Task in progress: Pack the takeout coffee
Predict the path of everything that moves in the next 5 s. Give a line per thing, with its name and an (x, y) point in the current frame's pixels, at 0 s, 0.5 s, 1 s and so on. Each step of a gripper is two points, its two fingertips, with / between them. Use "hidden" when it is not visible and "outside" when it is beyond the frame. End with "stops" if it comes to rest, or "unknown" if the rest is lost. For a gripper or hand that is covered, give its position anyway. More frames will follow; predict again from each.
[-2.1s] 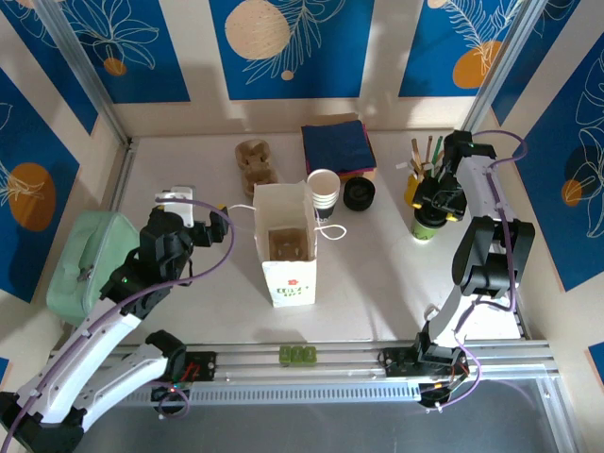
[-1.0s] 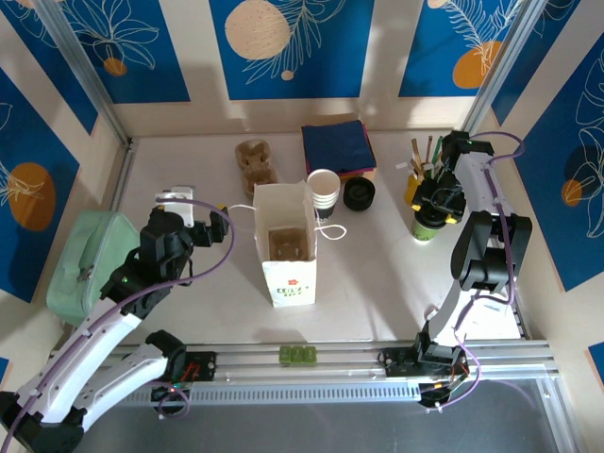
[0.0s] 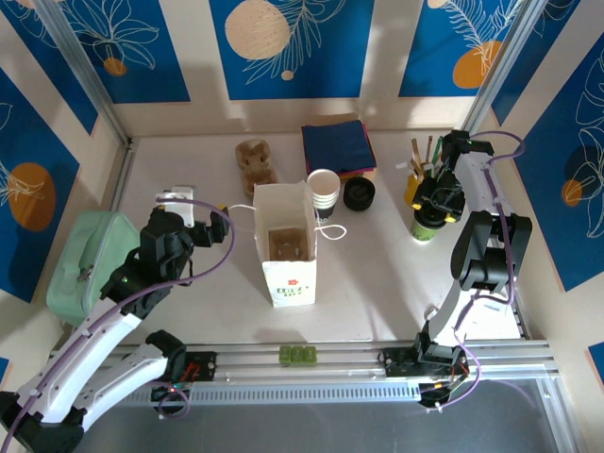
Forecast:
green coffee cup with black lid: (426, 224) (426, 224) (419, 229) (395, 222) (371, 215) (358, 207) (348, 199) (343, 192) (317, 213) (304, 233) (302, 239)
white paper bag: (287, 245) (287, 245) (287, 245) (287, 245) (287, 245) (287, 245) (287, 245) (292, 245) (300, 246) stops
brown pulp cup carrier: (289, 259) (289, 259) (289, 259) (289, 259) (289, 259) (289, 259) (289, 259) (290, 259) (296, 259) (298, 260) (301, 261)
robot's left gripper: (178, 205)/(218, 206) (178, 205)/(218, 206) (179, 205)/(219, 206) (180, 205)/(219, 206) (178, 208)/(217, 209) (178, 211)/(217, 212) (195, 219)/(229, 223) (227, 227)/(258, 238) (244, 231)/(274, 244) (244, 233)/(274, 246) (255, 241)/(284, 257)
robot's right gripper: (422, 210)/(446, 219) (421, 211)/(445, 219) (413, 215)/(437, 221) (388, 215)/(413, 217) (364, 205)/(390, 203) (342, 194)/(368, 190) (340, 193)/(366, 188) (340, 187)/(367, 183) (313, 209)/(339, 201) (300, 231)/(325, 222) (294, 234)/(319, 224)

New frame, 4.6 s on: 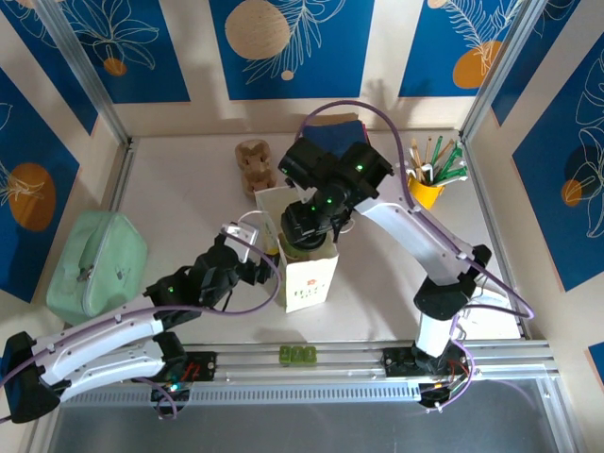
green coffee cup with black lid: (302, 238) (301, 240) (302, 244) (305, 250) (307, 255) (308, 258) (310, 260) (312, 262) stops
robot's left gripper: (244, 236)/(274, 249) (253, 240)/(282, 257) (240, 242)/(270, 261) (237, 243)/(267, 263) stops
robot's right gripper: (296, 233)/(321, 224) (294, 234)/(319, 223) (295, 239)/(317, 225) (298, 246)/(319, 232) (300, 253)/(320, 239) (302, 259)/(322, 244) (306, 266)/(324, 252) (306, 269)/(324, 255) stops

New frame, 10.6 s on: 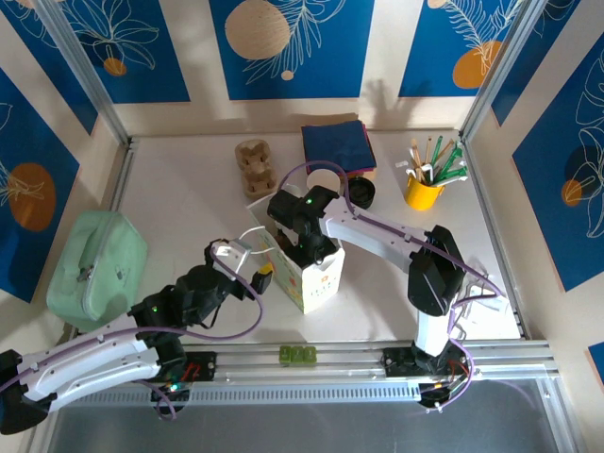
robot's right gripper: (301, 274)/(319, 262) (301, 275)/(319, 263) (300, 275)/(318, 263) (300, 275)/(318, 263) (299, 275)/(319, 262) (296, 278)/(322, 261) (294, 278)/(322, 259) (292, 275)/(320, 256) (291, 269)/(319, 250) stops

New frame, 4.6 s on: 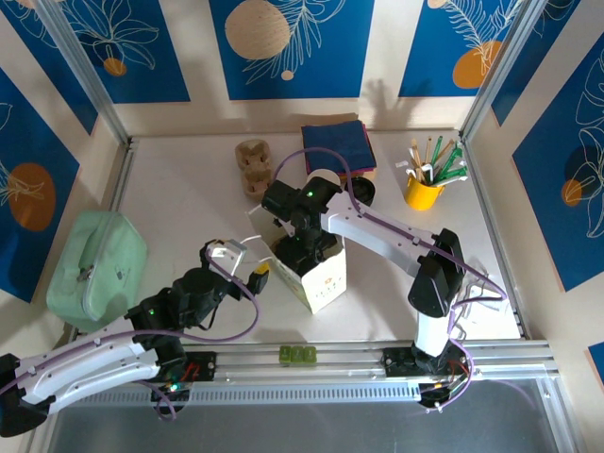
robot's left gripper: (231, 243)/(264, 262) (231, 243)/(264, 262) (231, 243)/(264, 262) (231, 243)/(264, 262) (231, 243)/(264, 262) (232, 244)/(265, 263) (234, 242)/(267, 262) (226, 231)/(262, 249) (215, 229)/(252, 249) (184, 228)/(225, 239) (157, 225)/(200, 226)
robot's right gripper: (294, 266)/(319, 249) (298, 266)/(321, 248) (296, 262)/(319, 245) (296, 255)/(320, 238) (294, 245)/(319, 229) (293, 232)/(320, 215) (305, 219)/(337, 201) (334, 191)/(369, 180) (381, 175)/(419, 176) (409, 157)/(440, 165) (424, 149)/(446, 156)

